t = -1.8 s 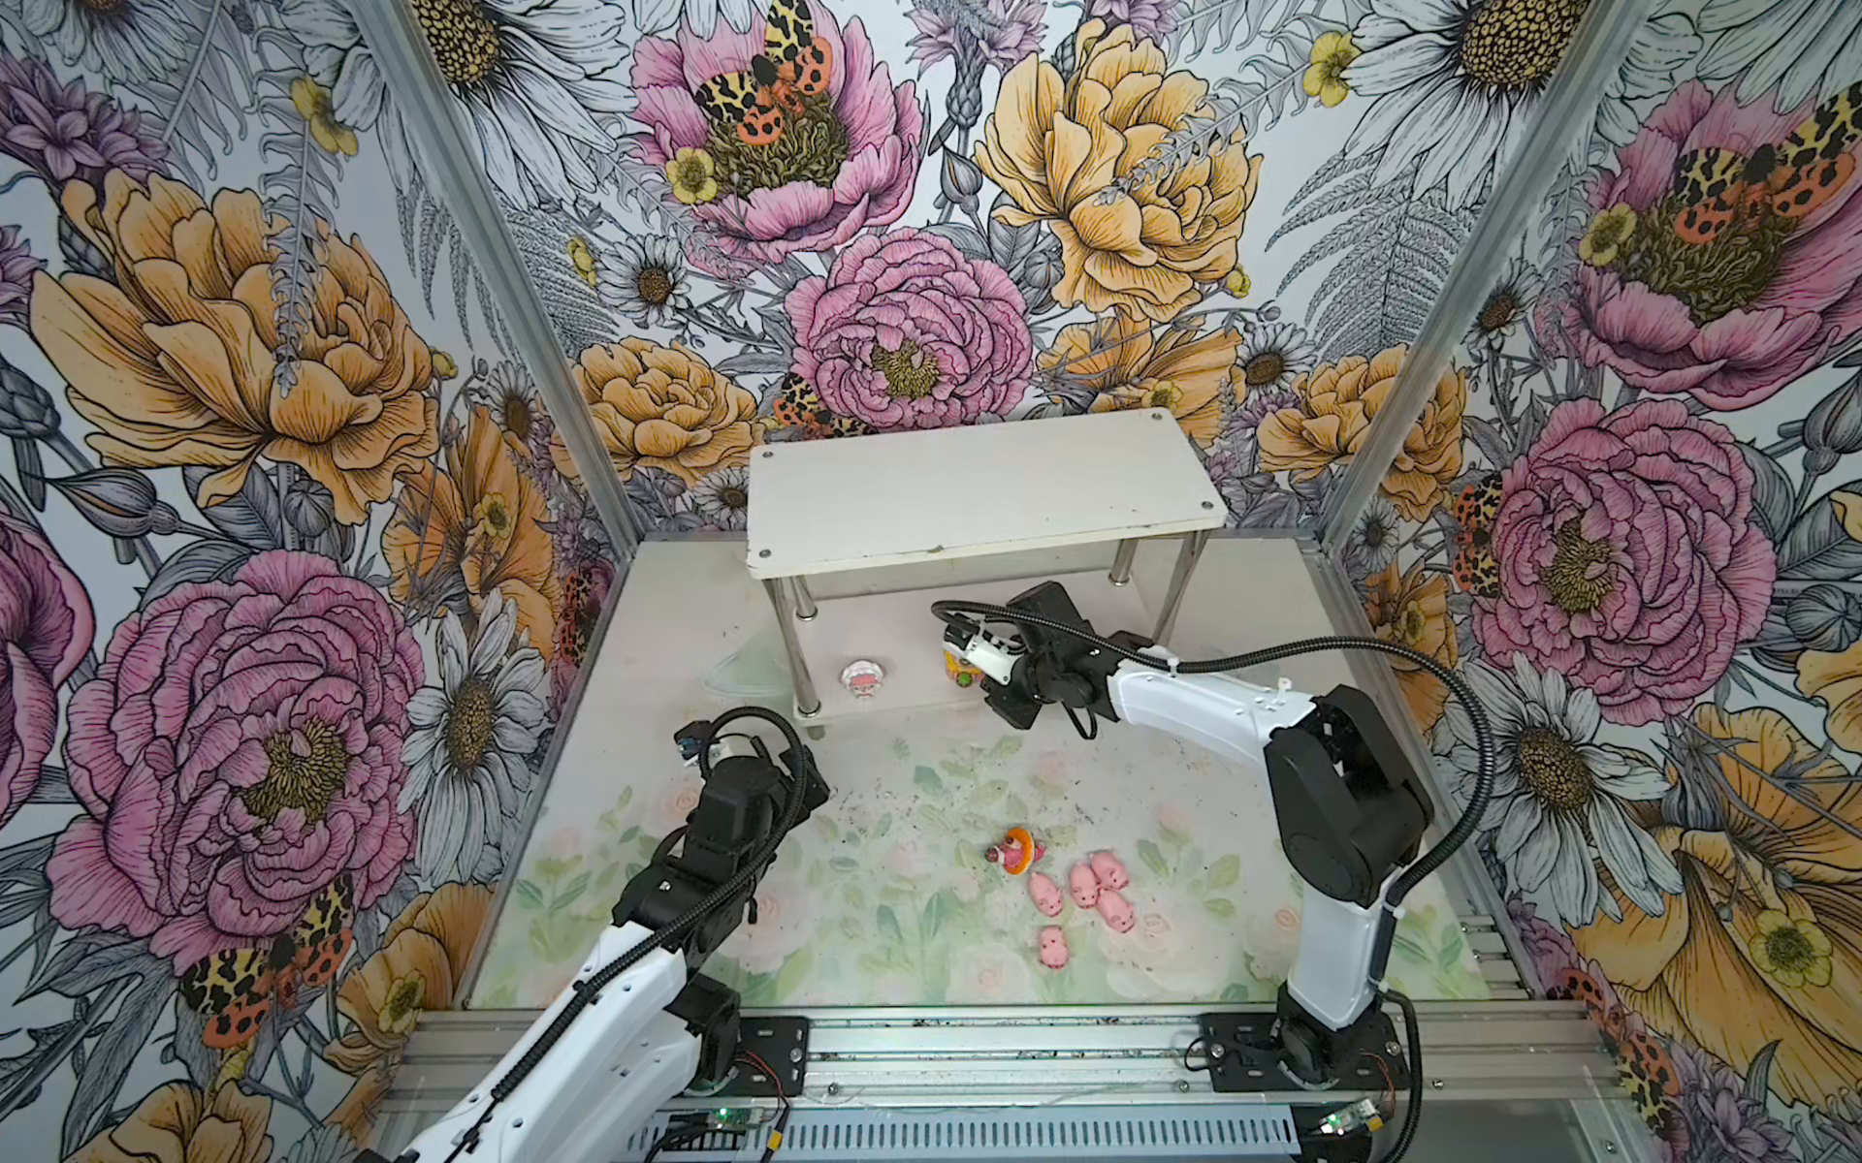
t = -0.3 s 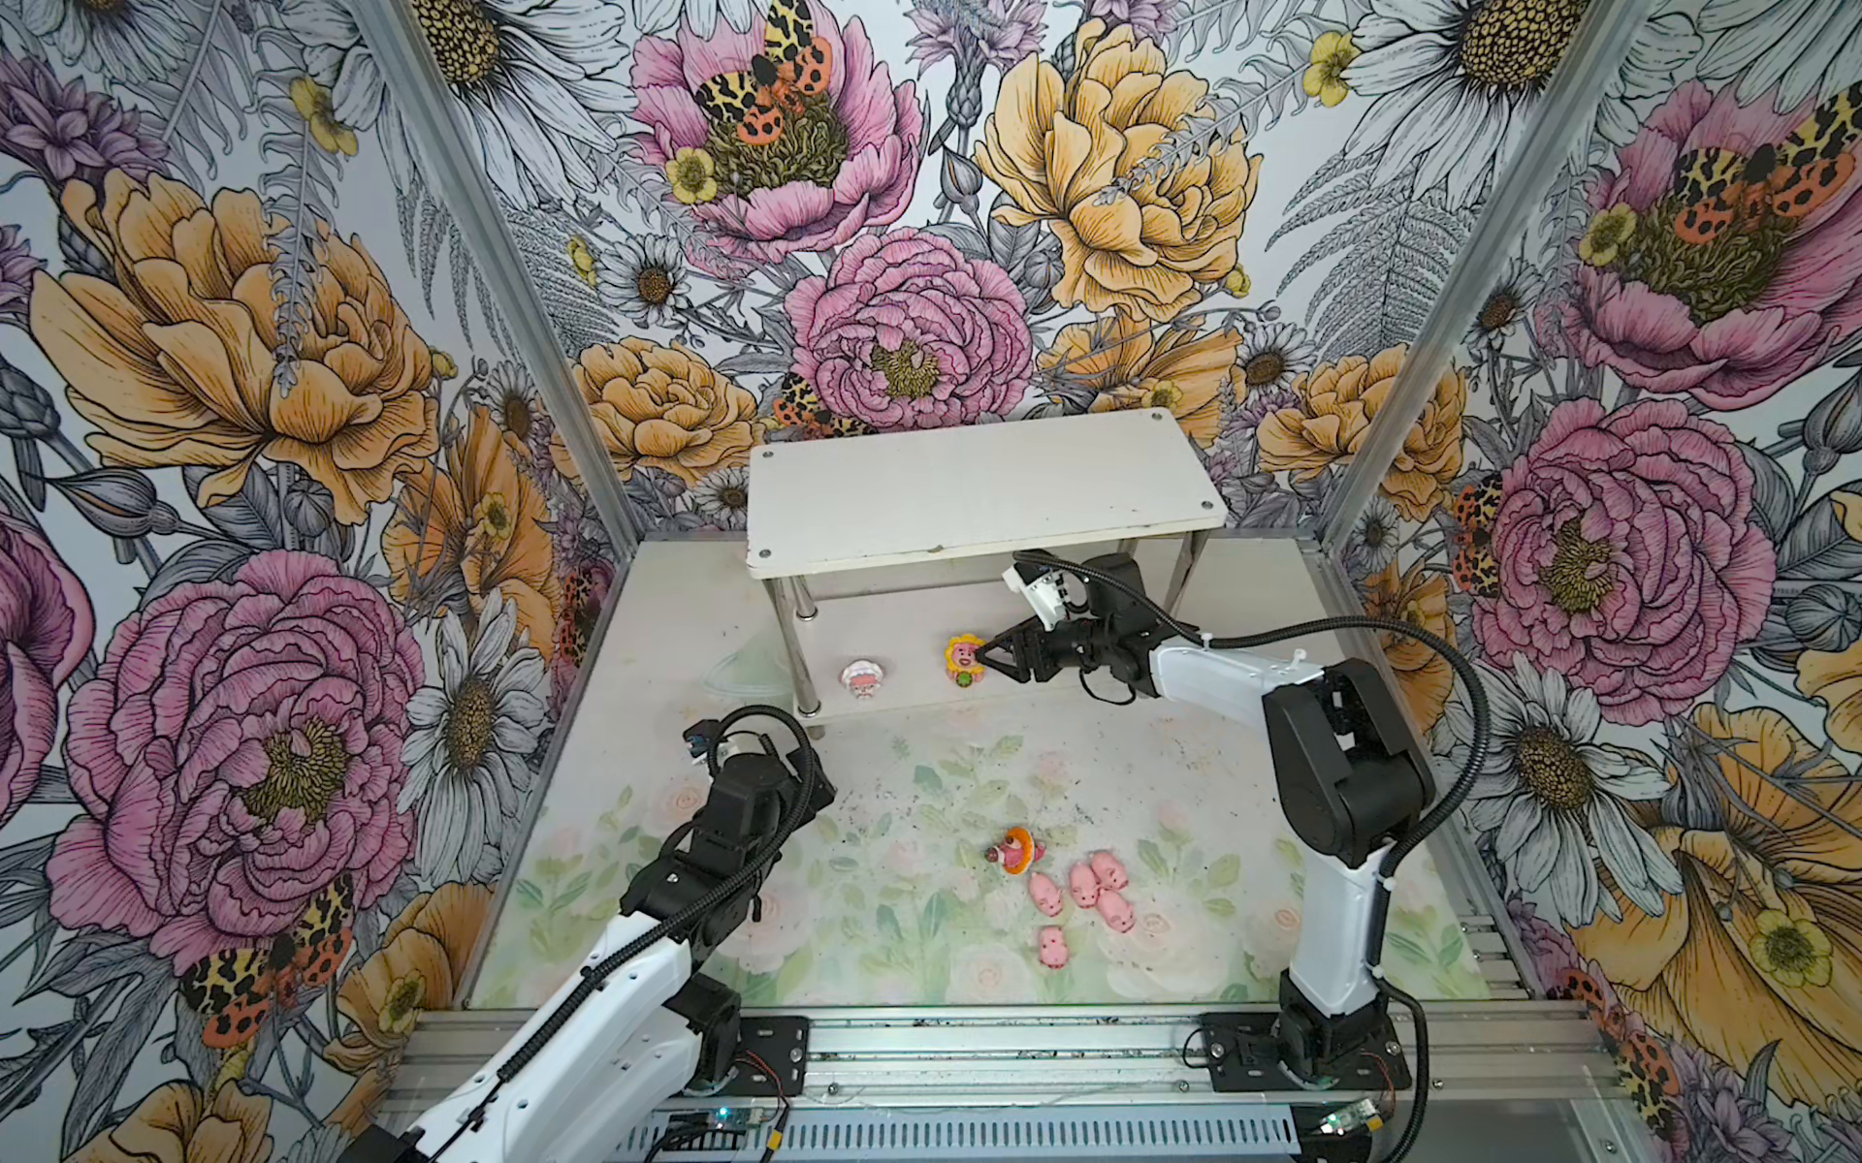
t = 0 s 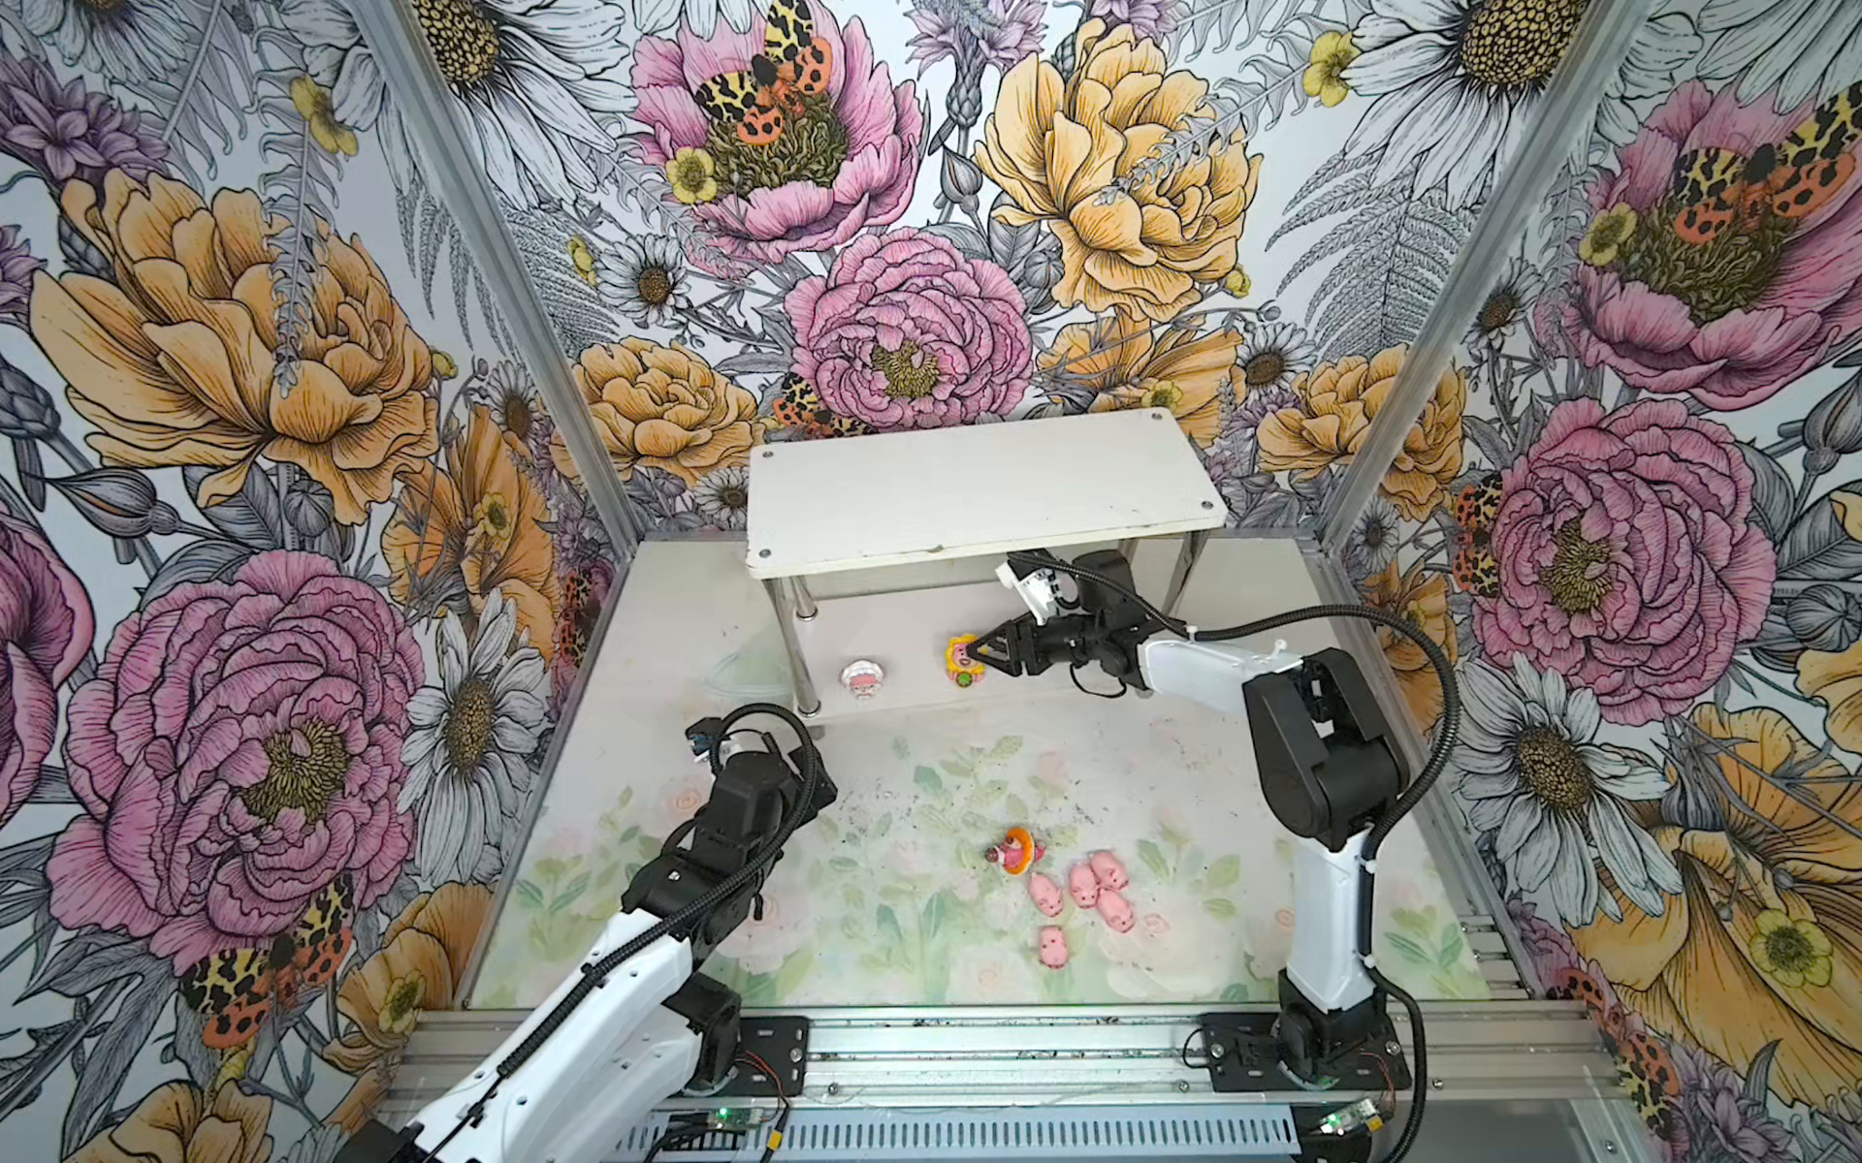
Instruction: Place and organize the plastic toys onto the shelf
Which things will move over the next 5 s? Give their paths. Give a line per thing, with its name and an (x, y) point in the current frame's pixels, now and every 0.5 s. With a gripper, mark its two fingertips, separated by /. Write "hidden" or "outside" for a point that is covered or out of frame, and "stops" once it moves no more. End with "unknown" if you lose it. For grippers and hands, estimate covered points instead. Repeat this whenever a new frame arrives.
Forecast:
pink pig toy: (1047, 893) (1047, 893) (1047, 893) (1047, 893) (1047, 893) (1047, 893) (1047, 893) (1047, 893) (1047, 893) (1047, 893) (1027, 942)
robot's left gripper: (751, 791)/(816, 753) (753, 788)/(819, 751) (755, 787)/(821, 751) (756, 784)/(823, 747) (757, 784)/(824, 747) (758, 784)/(824, 747) (753, 780)/(818, 742) (786, 792)/(853, 762) (829, 835)/(886, 817) (900, 844)/(964, 831) (919, 859)/(988, 839)
robot's right gripper: (970, 648)/(988, 638) (958, 646)/(970, 640) (944, 660)/(954, 656) (940, 660)/(947, 655) (935, 665)/(943, 660) (936, 668)/(948, 661) (978, 645)/(992, 638) (993, 723)/(1007, 716) (1017, 841)/(1034, 826) (1058, 831)/(1060, 830) (1009, 909)/(1010, 908)

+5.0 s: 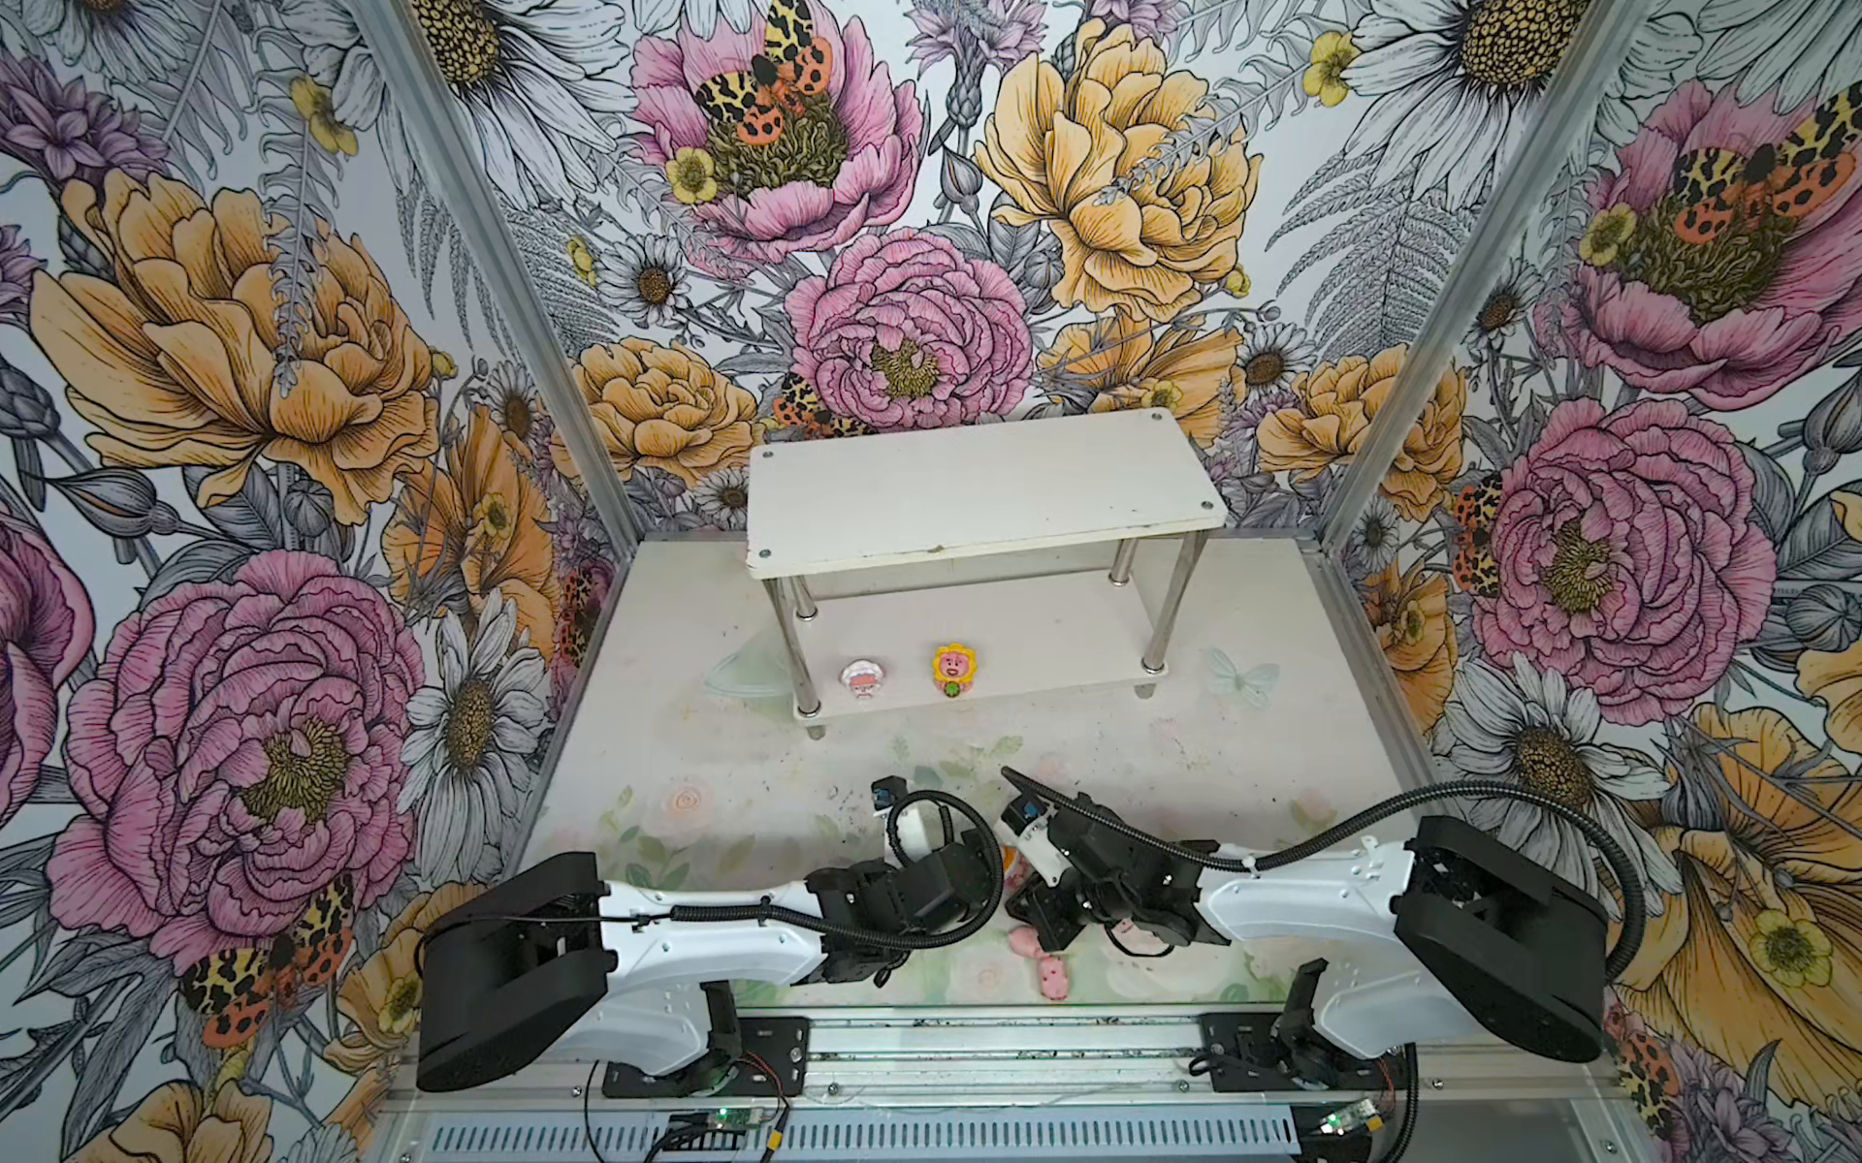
orange and pink toy: (1010, 864) (1005, 864) (988, 860) (969, 861) (978, 861) (979, 863) (982, 868) (983, 872) (983, 875) (981, 871) hidden
robot's left gripper: (919, 859)/(988, 839) (919, 867)/(988, 845) (906, 864)/(970, 839) (877, 859)/(936, 830) (864, 858)/(924, 830) (841, 863)/(899, 832) (832, 864)/(888, 831) (873, 872)/(938, 857) (908, 880)/(975, 875) (931, 885)/(999, 884) (978, 877)/(1019, 877)
robot's right gripper: (1009, 909)/(1010, 908) (1012, 875)/(1013, 874) (1022, 872)/(1023, 871) (963, 882)/(964, 881) (984, 813)/(1015, 801) (961, 830)/(983, 823) (963, 832)/(975, 828) (962, 820)/(991, 810) (962, 852)/(974, 847) (965, 847)/(975, 843) (985, 845)/(1002, 840)

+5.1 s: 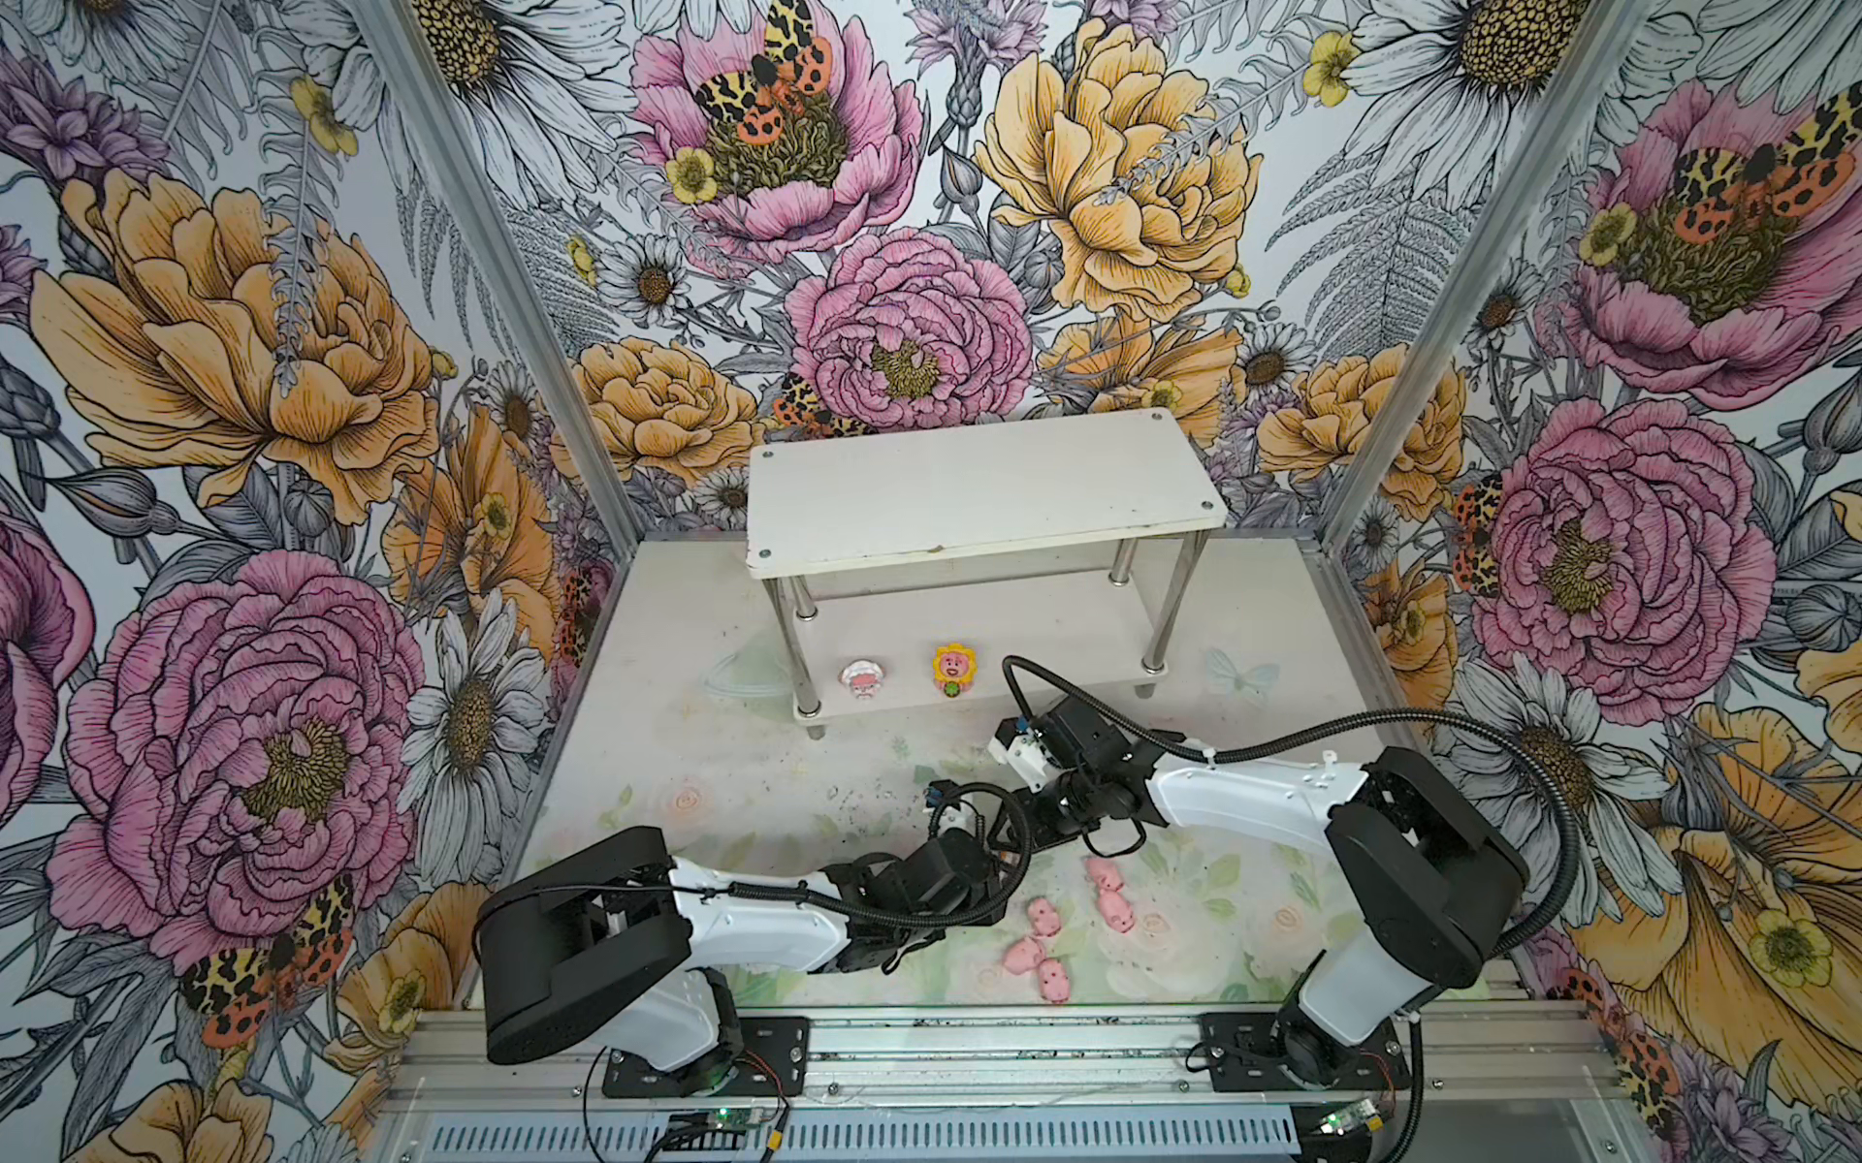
orange and pink toy: hidden hidden (1011, 836) (1017, 842) (1019, 846) (1015, 840) (998, 829) (986, 805) stops
robot's left gripper: (981, 876)/(1013, 876) (978, 854)/(1010, 863) (990, 828)/(1020, 855) (1005, 831)/(1032, 864) (1001, 832)/(1027, 867) (984, 823)/(1014, 860) (950, 806)/(1005, 854) (966, 798)/(1024, 847) (995, 791)/(1031, 828) (1005, 791)/(1030, 819) (997, 784)/(1026, 814)
robot's right gripper: (990, 842)/(1010, 836) (1007, 795)/(1028, 789) (1029, 760)/(1044, 748) (983, 819)/(996, 798) (986, 815)/(991, 805) (980, 804)/(985, 795) (968, 795)/(973, 784) (964, 770)/(967, 758) (966, 789)/(968, 775) (970, 800)/(976, 759) (991, 786)/(1006, 757)

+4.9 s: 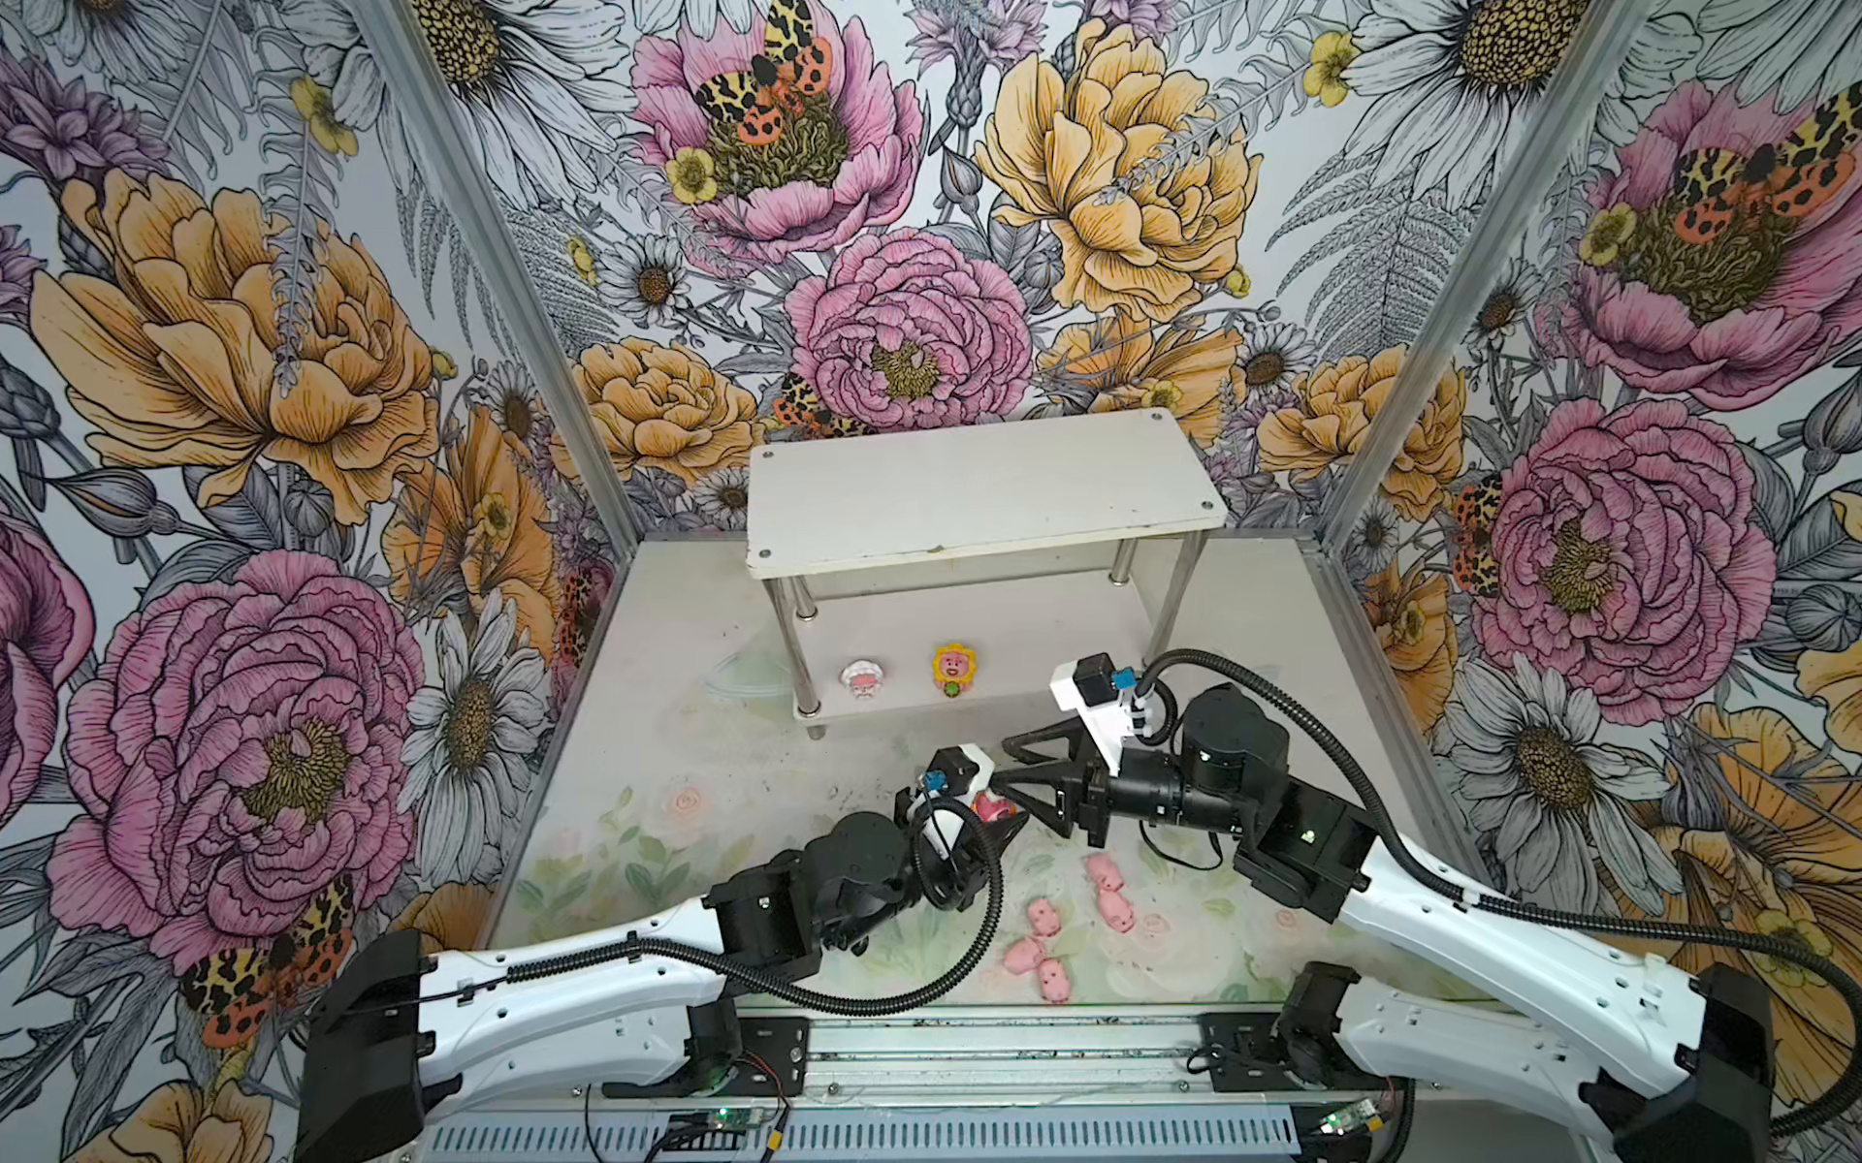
orange and pink toy: (986, 805) (983, 808) (983, 810) (983, 813) (981, 816) (987, 798) (1029, 732) (1050, 670) stops
robot's left gripper: (996, 784)/(1026, 814) (993, 783)/(1022, 814) (997, 787)/(1025, 820) (1000, 791)/(1027, 825) (996, 794)/(1022, 828) (969, 768)/(1028, 839) (898, 767)/(960, 830) (887, 769)/(950, 829) (891, 767)/(952, 822) stops
robot's right gripper: (989, 779)/(1003, 748) (991, 803)/(1001, 782) (988, 809)/(998, 781) (989, 808)/(995, 787) (987, 807)/(991, 792) (985, 793)/(989, 778) (1029, 726)/(1037, 714) (1054, 650)/(1062, 642) stops

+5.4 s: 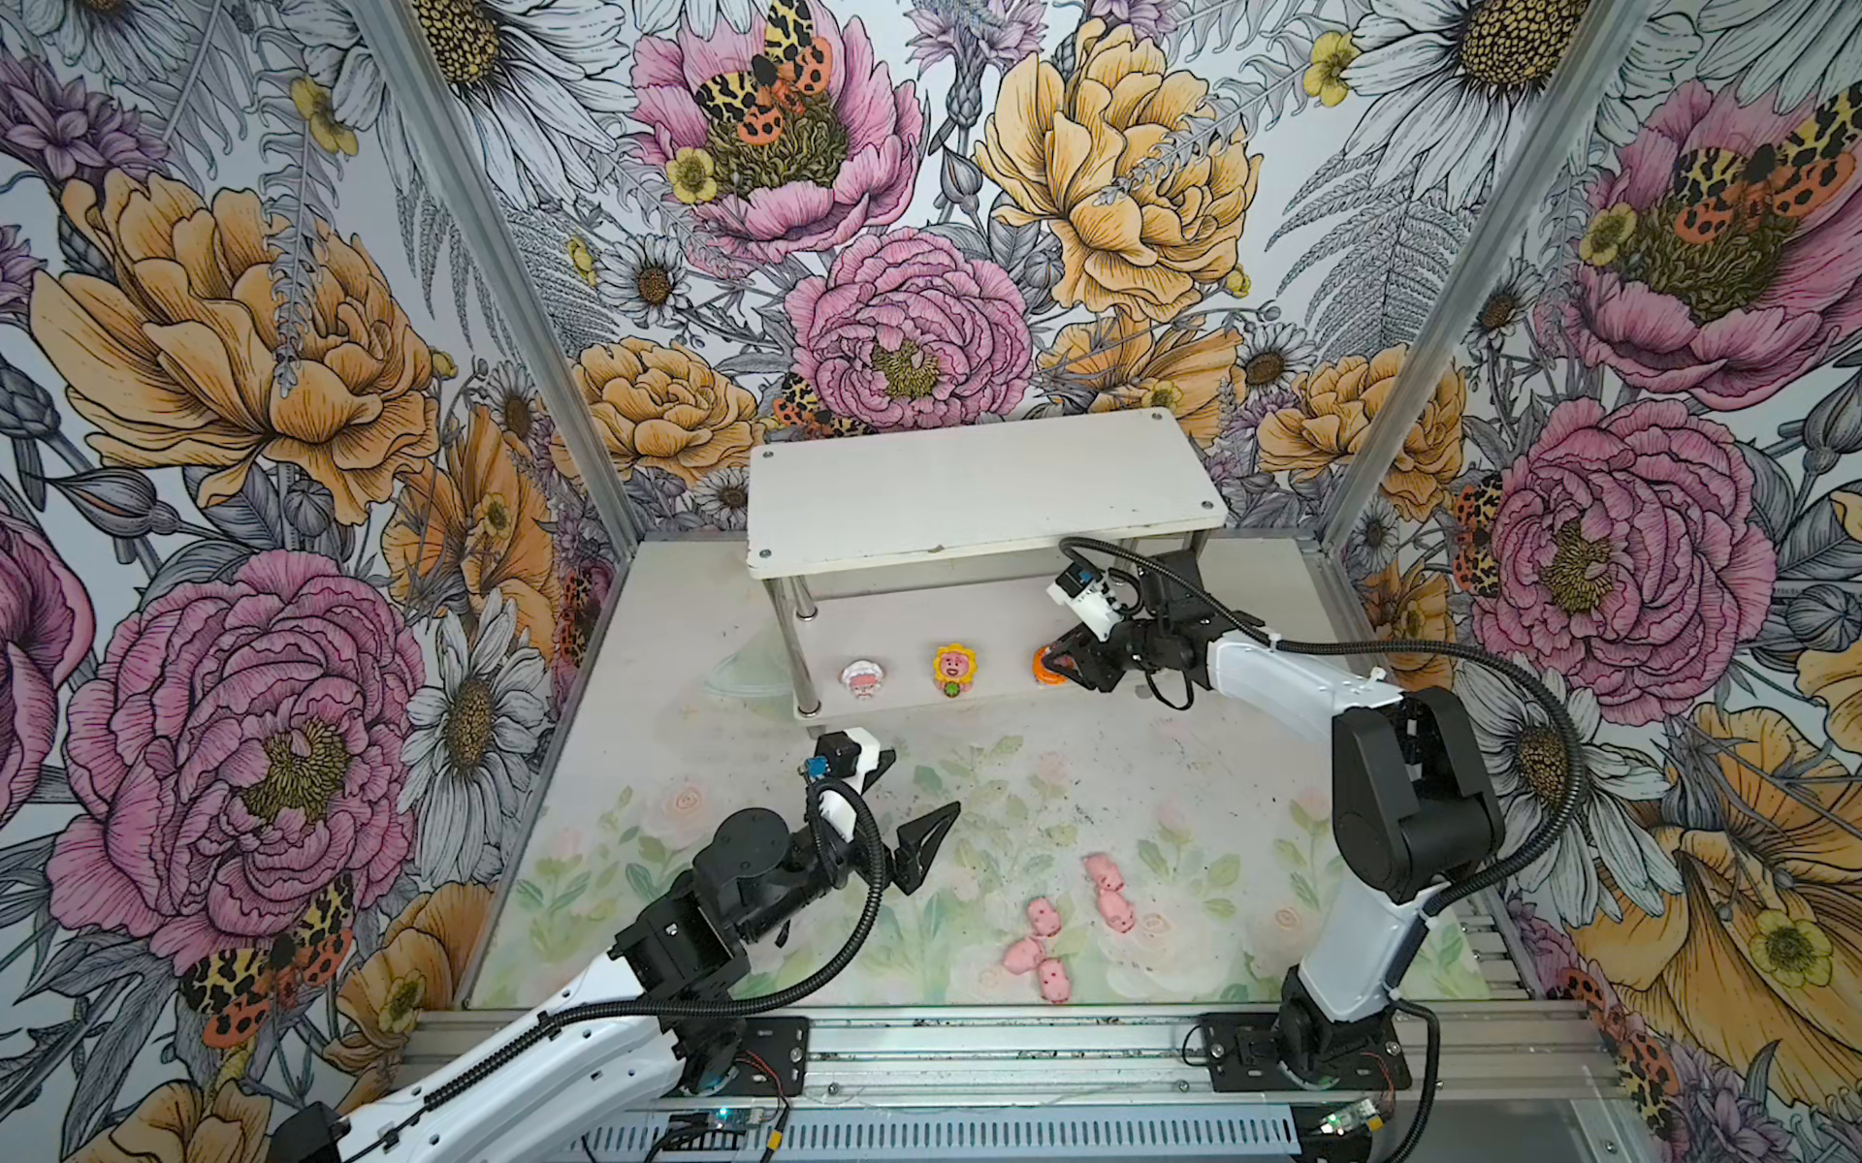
robot's left gripper: (898, 756)/(958, 807) (899, 758)/(959, 804) (876, 754)/(931, 782) (862, 791)/(911, 793) (926, 873)/(982, 886) (976, 891)/(1037, 908) (999, 885)/(1061, 904) (1012, 875)/(1074, 893) (1013, 871)/(1075, 888) (1005, 866)/(1065, 882) (970, 858)/(1028, 869)
robot's right gripper: (1047, 660)/(1063, 642) (1035, 658)/(1073, 621) (1028, 685)/(1076, 653) (1060, 769)/(1121, 750) (1060, 881)/(1127, 848) (1061, 916)/(1116, 882) (1083, 918)/(1129, 894) (1099, 922)/(1135, 906) (1093, 927)/(1127, 913) (1096, 919)/(1110, 914) (1090, 812)/(1095, 809)

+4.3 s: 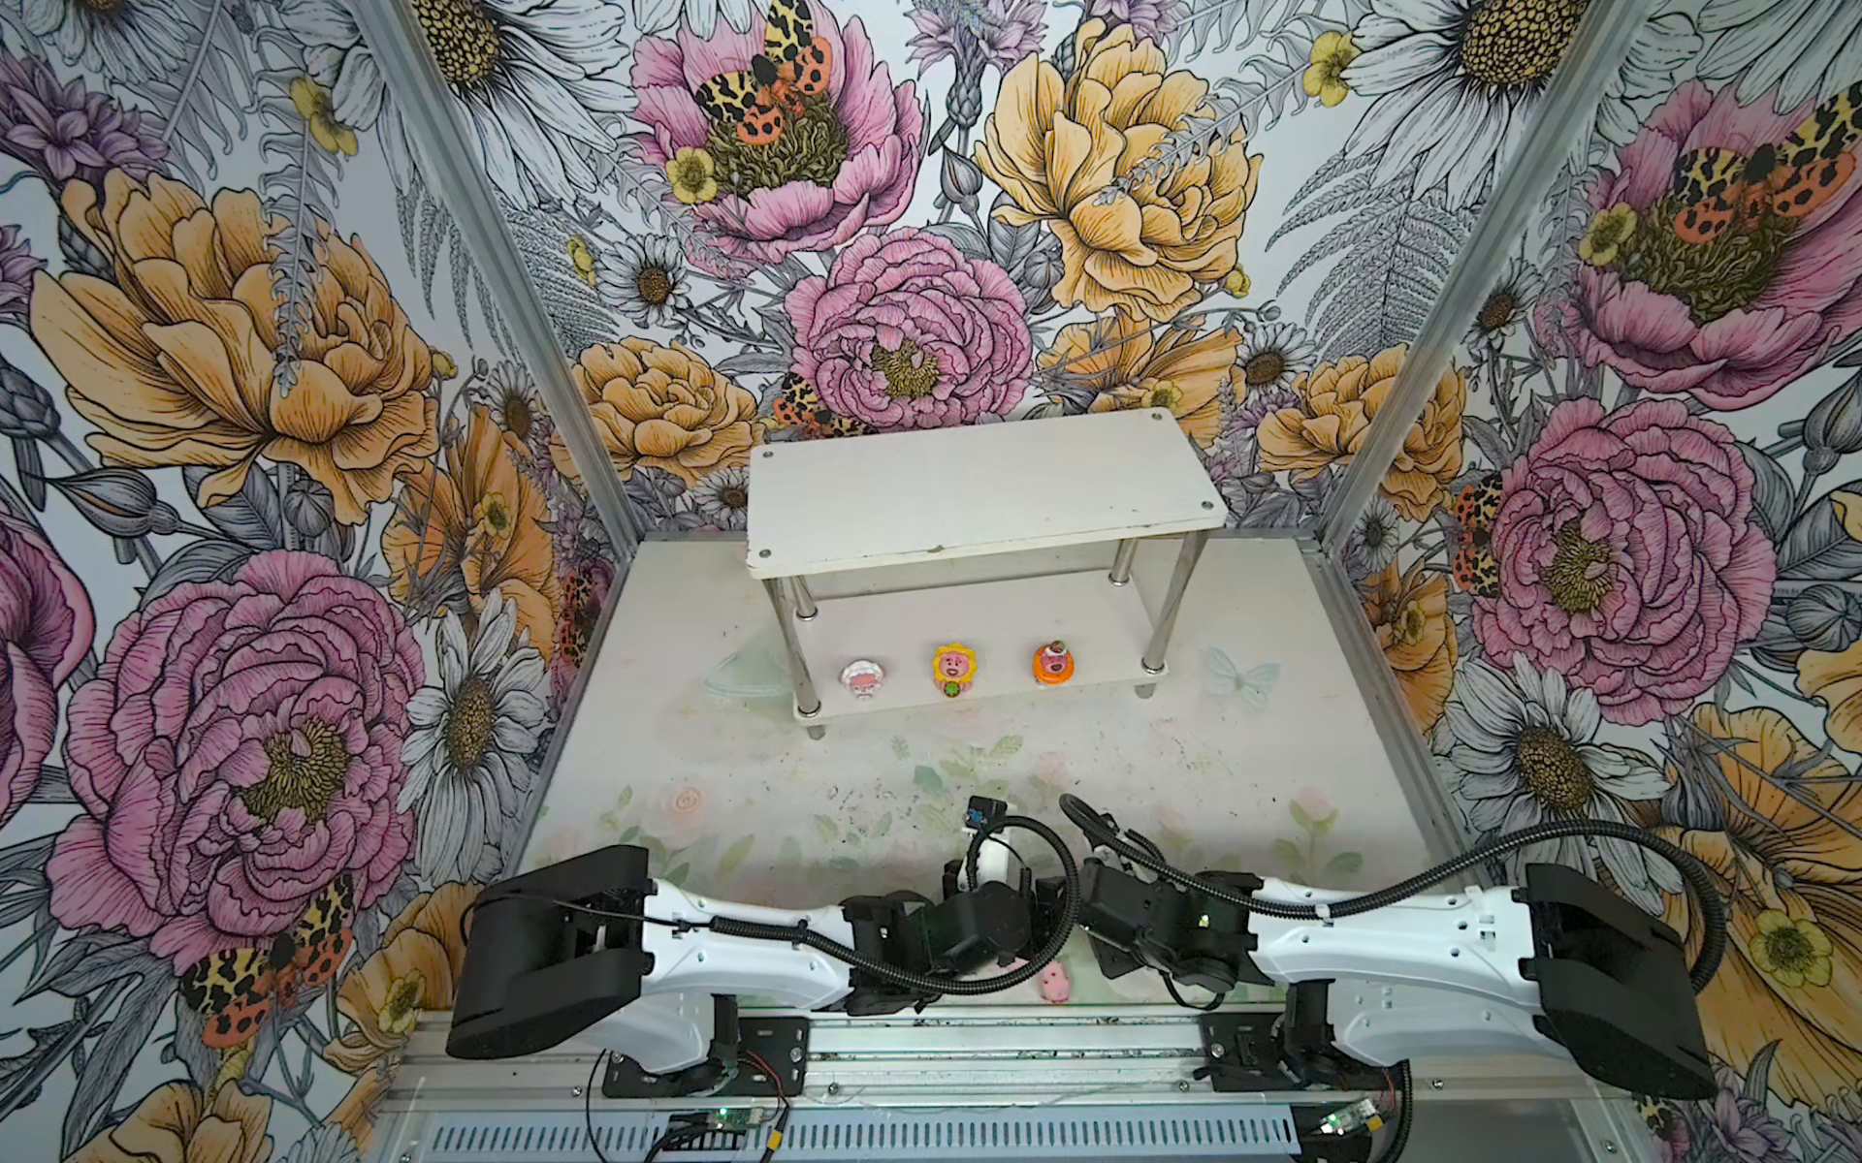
pink pig toy: hidden hidden hidden (1199, 523) hidden hidden hidden hidden (1161, 488) stops
robot's left gripper: (1009, 868)/(1070, 884) (986, 860)/(1046, 873) (942, 860)/(999, 869) (915, 839)/(974, 840) (892, 832)/(949, 829) (889, 834)/(946, 831) (889, 835)/(947, 831) (890, 834)/(947, 830) (902, 854)/(961, 855) (943, 851)/(1004, 854) (980, 840)/(1039, 842)
robot's right gripper: (1097, 924)/(1118, 916) (1085, 870)/(1089, 868) (1174, 659)/(1180, 657) (1190, 511)/(1197, 510) (1164, 486)/(1171, 485) (1153, 493)/(1183, 489) (1144, 495)/(1189, 489) (1164, 493)/(1223, 490) (1199, 671)/(1255, 668) (1155, 845)/(1156, 845) (1101, 885)/(1136, 878)

